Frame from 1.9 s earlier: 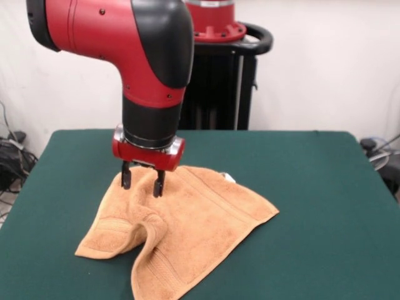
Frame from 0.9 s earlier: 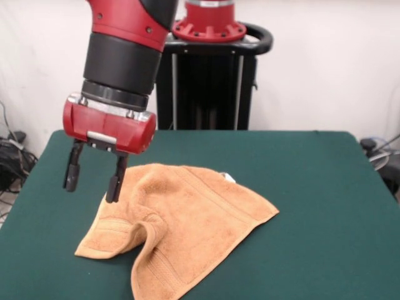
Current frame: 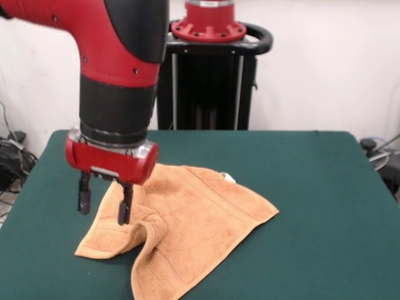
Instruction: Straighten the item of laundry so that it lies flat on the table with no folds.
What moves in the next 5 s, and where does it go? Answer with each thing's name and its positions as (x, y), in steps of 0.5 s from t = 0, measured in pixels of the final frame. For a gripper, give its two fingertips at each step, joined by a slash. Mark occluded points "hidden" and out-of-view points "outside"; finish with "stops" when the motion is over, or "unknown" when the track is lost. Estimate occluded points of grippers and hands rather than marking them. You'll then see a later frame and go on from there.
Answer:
orange towel: (174, 224) (174, 224) (174, 224) (174, 224) (174, 224) (174, 224) (174, 224) (174, 224) (173, 225) (169, 226) (161, 229)
gripper: (120, 220)/(93, 213) (135, 242)/(109, 237) (135, 244)/(109, 239) (132, 233)/(106, 228) (116, 229)/(91, 223) (107, 232)/(83, 227) (119, 236)/(98, 232) (120, 240)/(98, 237) (115, 243)/(94, 237) (111, 242)/(93, 232) (86, 245)/(68, 234)

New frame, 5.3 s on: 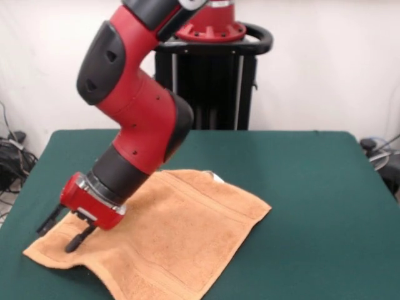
orange towel: (152, 232) (137, 234) (137, 234) (137, 234) (137, 234) (137, 234) (137, 234) (137, 234) (136, 236) (134, 238) (113, 258)
gripper: (67, 247)/(48, 236) (45, 252)/(25, 240) (40, 232)/(20, 221) (44, 194)/(28, 182) (78, 184)/(61, 175) (130, 188)/(113, 181) (179, 183)/(162, 177) (196, 201)/(179, 195) (198, 221)/(180, 215) (194, 225)/(176, 219) (173, 255)/(152, 252)

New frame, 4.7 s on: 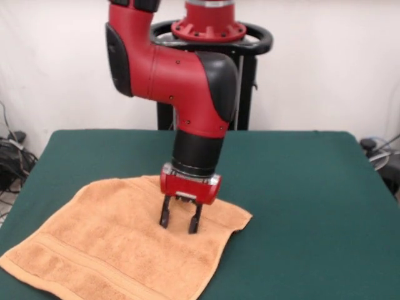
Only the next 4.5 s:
orange towel: (130, 242) (101, 269) (99, 273) (107, 269) (110, 269) (112, 269) (158, 251) (204, 233) (227, 220) (239, 212)
gripper: (191, 230)/(171, 225) (162, 271)/(139, 269) (155, 289)/(132, 285) (175, 260)/(156, 252) (173, 263)/(157, 254) (173, 266)/(160, 256) (228, 251)/(213, 240) (272, 214)/(257, 204) (280, 202)/(267, 191) (290, 184)/(279, 174)

